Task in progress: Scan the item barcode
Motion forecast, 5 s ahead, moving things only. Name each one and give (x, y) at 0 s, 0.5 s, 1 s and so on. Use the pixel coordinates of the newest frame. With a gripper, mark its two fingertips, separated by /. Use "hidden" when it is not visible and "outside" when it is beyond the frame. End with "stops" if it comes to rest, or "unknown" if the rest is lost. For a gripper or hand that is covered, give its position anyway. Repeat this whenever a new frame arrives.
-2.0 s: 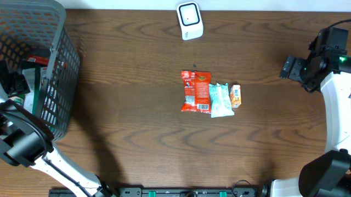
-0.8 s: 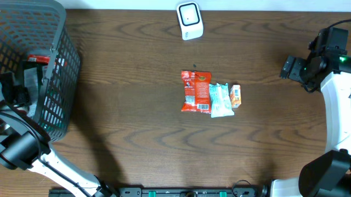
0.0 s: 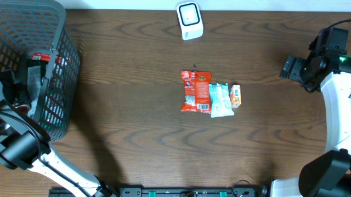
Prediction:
jar with green lid: (21, 102) hidden (71, 57) (96, 66) (143, 83) (174, 94) stops
robot's left gripper: (1, 107)/(19, 102) outside/(2, 69) (11, 48)/(37, 37) (123, 72)/(143, 69) (162, 92)/(178, 92) (164, 96)/(183, 97) (163, 95)/(184, 96) (165, 82)/(188, 83) (148, 71)/(173, 73) (1, 47)/(32, 28) outside/(14, 74)

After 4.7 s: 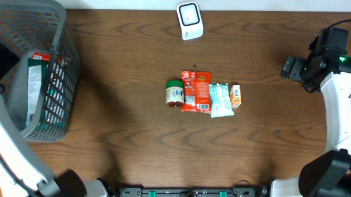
green 3M gloves package: (44, 95) (44, 95) (44, 95) (46, 94) (46, 94) (30, 81) (4, 66) (55, 65) (115, 75) (144, 86) (149, 88)
robot's left gripper: outside/(1, 53) outside/(26, 84) (17, 109)/(41, 94) (20, 109)/(43, 94) (31, 107)/(44, 98) (31, 97)/(33, 96) outside (59, 71)/(60, 69) (127, 84)/(128, 84) (139, 92)/(141, 92) (128, 97)/(146, 90)

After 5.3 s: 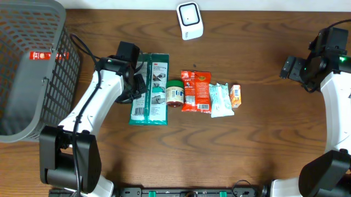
robot's left gripper: (136, 94)/(137, 94) (137, 105)/(138, 104) (138, 108)/(143, 107) (57, 27)/(76, 15) outside/(9, 31) (18, 62)/(28, 45) (30, 62)/(39, 46) (35, 65)/(43, 49) (36, 65)/(44, 50) (36, 69)/(42, 58) (42, 64)/(42, 63)

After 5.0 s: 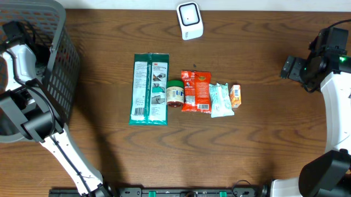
thin red sachet: hidden hidden (50, 57) hidden (43, 70) (43, 70) (43, 70) (42, 73) (41, 78) (41, 79) (41, 81)
robot's left gripper: (42, 64)/(42, 63) (45, 55)/(45, 54) (41, 50)/(41, 49) (47, 55)/(47, 54) (28, 65)/(29, 64) (16, 63)/(24, 44) (28, 76)/(35, 59) (36, 73)/(37, 72) (7, 67)/(8, 67) outside (19, 82)/(28, 63)

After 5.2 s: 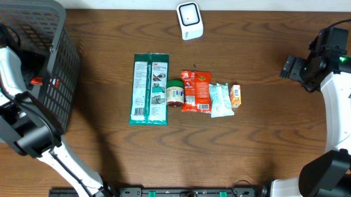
thin red sachet: (41, 82) (41, 82) (41, 85) (15, 70) (49, 65) (109, 78) (137, 92) (145, 96) (147, 98) (151, 100) (152, 101)
robot's left gripper: (26, 84)/(35, 65) (35, 91)/(43, 75) (37, 86)/(38, 85) outside (50, 64)/(51, 63) (128, 83)/(130, 83) (142, 96)/(144, 95) (149, 100)/(151, 100) (151, 102)/(152, 102) (150, 104)/(156, 103) (144, 99)/(162, 97)

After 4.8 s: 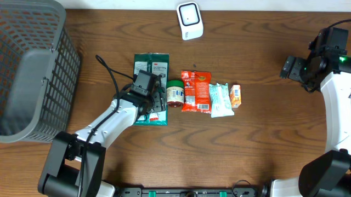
robot's left gripper: (145, 104)/(162, 102) (122, 94)/(144, 89) (111, 95)/(133, 88) stops
robot's right gripper: (285, 71)/(313, 82) (285, 71)/(313, 82) (285, 71)/(313, 82) (285, 71)/(313, 82) (285, 71)/(313, 82) (285, 71)/(313, 82) (285, 71)/(313, 82) (282, 64)/(309, 76) (263, 65)/(278, 77) (245, 83)/(259, 87) (230, 91)/(248, 93)

